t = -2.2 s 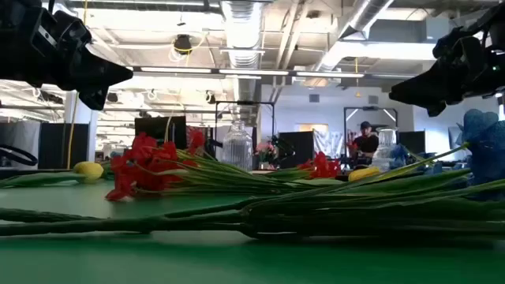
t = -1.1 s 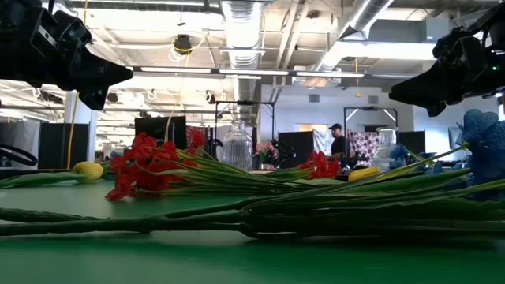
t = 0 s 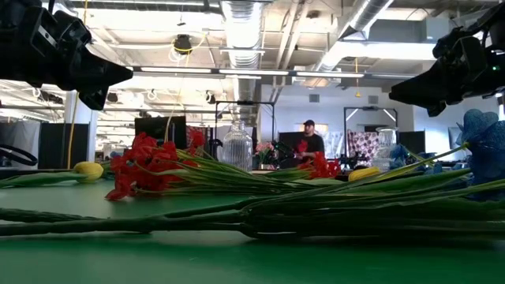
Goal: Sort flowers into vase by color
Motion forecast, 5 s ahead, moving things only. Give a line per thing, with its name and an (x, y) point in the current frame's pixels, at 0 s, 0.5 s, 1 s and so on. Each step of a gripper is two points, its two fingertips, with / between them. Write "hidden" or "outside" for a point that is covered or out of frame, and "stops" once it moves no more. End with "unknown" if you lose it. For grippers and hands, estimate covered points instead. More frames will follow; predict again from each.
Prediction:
small blue flower bunch: (420, 163) (420, 163) (420, 163) (420, 163) (420, 163) (420, 163) (420, 163) (420, 163) (420, 163) (416, 163) (390, 149)
robot's left gripper: (131, 78)/(131, 78) (132, 77)/(132, 77) (138, 82)/(138, 82) (140, 75)/(140, 75) (146, 47)/(146, 46) (166, 48)/(168, 41) (170, 43)/(172, 36) (171, 42)/(173, 36) (169, 53)/(169, 47) stops
robot's right gripper: (390, 92)/(388, 98) (390, 92)/(388, 98) (390, 91)/(388, 98) (389, 79)/(386, 86) (378, 73)/(378, 80) (374, 72)/(377, 79) (436, 103)/(444, 107) (474, 144)/(488, 143) (476, 169)/(503, 166) (477, 199)/(503, 194) (434, 171)/(434, 171)

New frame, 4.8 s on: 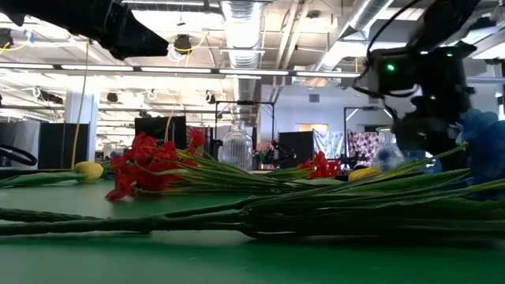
small blue flower bunch: (410, 163) (359, 127) (358, 39) (369, 52) (372, 67) (372, 82) (370, 96) (371, 102) stops
robot's left gripper: (169, 54)/(169, 48) (169, 54)/(169, 47) (169, 54)/(169, 47) (168, 56)/(169, 49) (167, 58)/(168, 51) (167, 58)/(168, 51) (167, 58)/(168, 51) (167, 58)/(168, 51) (167, 47)/(158, 32) (146, 101)/(156, 95) (98, 149)/(112, 153)
robot's right gripper: (458, 187)/(468, 186) (396, 132)/(397, 132) (366, 60)/(368, 60) (371, 68)/(372, 68) (373, 86)/(375, 86) (374, 95)/(377, 95) (376, 106)/(383, 105) (384, 104)/(398, 103) (381, 88)/(390, 97) (375, 60)/(379, 75) (361, 77)/(363, 88)

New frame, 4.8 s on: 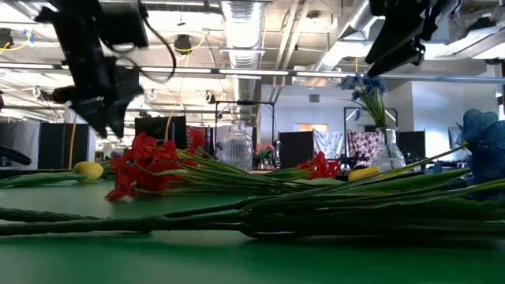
small blue flower bunch: (118, 166) (118, 166) (118, 166) (120, 166) (138, 148) (183, 60) hidden hidden (214, 11) (220, 10) (221, 12)
robot's left gripper: (105, 138)/(119, 140) (89, 155)/(103, 160) (85, 166)/(96, 171) (87, 175)/(96, 180) (110, 158)/(110, 159) (169, 74)/(169, 73) outside outside outside stops
robot's right gripper: (365, 64)/(368, 77) (360, 84)/(362, 94) (359, 83)/(361, 93) (360, 84)/(361, 93) (357, 81)/(358, 90) (330, 51)/(332, 66) outside outside outside outside outside

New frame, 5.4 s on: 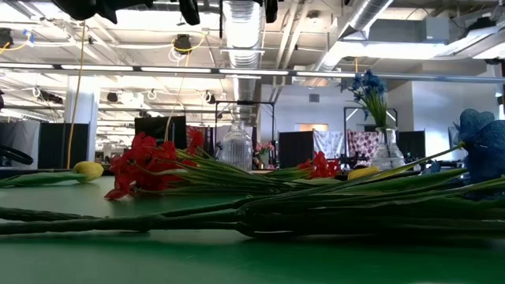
small blue flower bunch: (221, 14) hidden (350, 14) (368, 25) (392, 40) (397, 52) (396, 54) (389, 57) (380, 61) stops
robot's left gripper: outside outside (200, 16)/(201, 5) (209, 32)/(210, 23) stops
robot's right gripper: outside outside (333, 28)/(334, 28) (377, 57)/(378, 58) (390, 76)/(390, 76) (390, 88)/(390, 88) (389, 87)/(390, 88) (384, 97)/(384, 97) (378, 98)/(381, 98) (382, 96)/(385, 96) (381, 97)/(387, 96)

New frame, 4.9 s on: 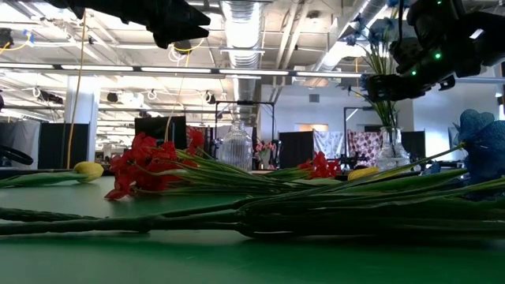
small blue flower bunch: (380, 57) (389, 79) (395, 84) stops
robot's left gripper: (209, 35)/(211, 24) (209, 37)/(210, 27) (209, 37)/(210, 27) (208, 40)/(210, 29) (208, 41)/(208, 30) (208, 41)/(208, 30) (209, 37)/(207, 25) (207, 22)/(199, 4) (188, 2)/outside (231, 5)/outside (309, 152)/(304, 130)
robot's right gripper: (381, 96)/(386, 96) (377, 98)/(390, 95) (376, 105)/(389, 104) (391, 107)/(403, 107) (414, 96)/(424, 99) (424, 82)/(433, 92) (437, 56)/(445, 73) (433, 27)/(434, 52) (419, 31)/(414, 62) (399, 13)/(383, 45) outside/(409, 30)

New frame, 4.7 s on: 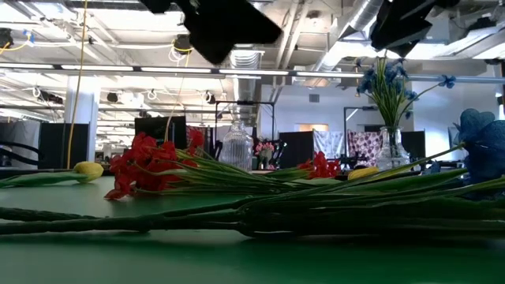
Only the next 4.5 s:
blue flower bunch with long leaves: (367, 200) (366, 199) (365, 197) (378, 157) (395, 66) (341, 12) (312, 11) (282, 10) (259, 10) (263, 12)
robot's left gripper: (279, 42)/outside (323, 186)/(328, 174) (274, 207)/(278, 214) (273, 211)/(274, 213) (333, 80)/(333, 79) (256, 6)/(256, 5) outside outside outside outside
robot's right gripper: (398, 15)/(381, 45) outside/(440, 16) outside outside outside outside outside outside outside outside

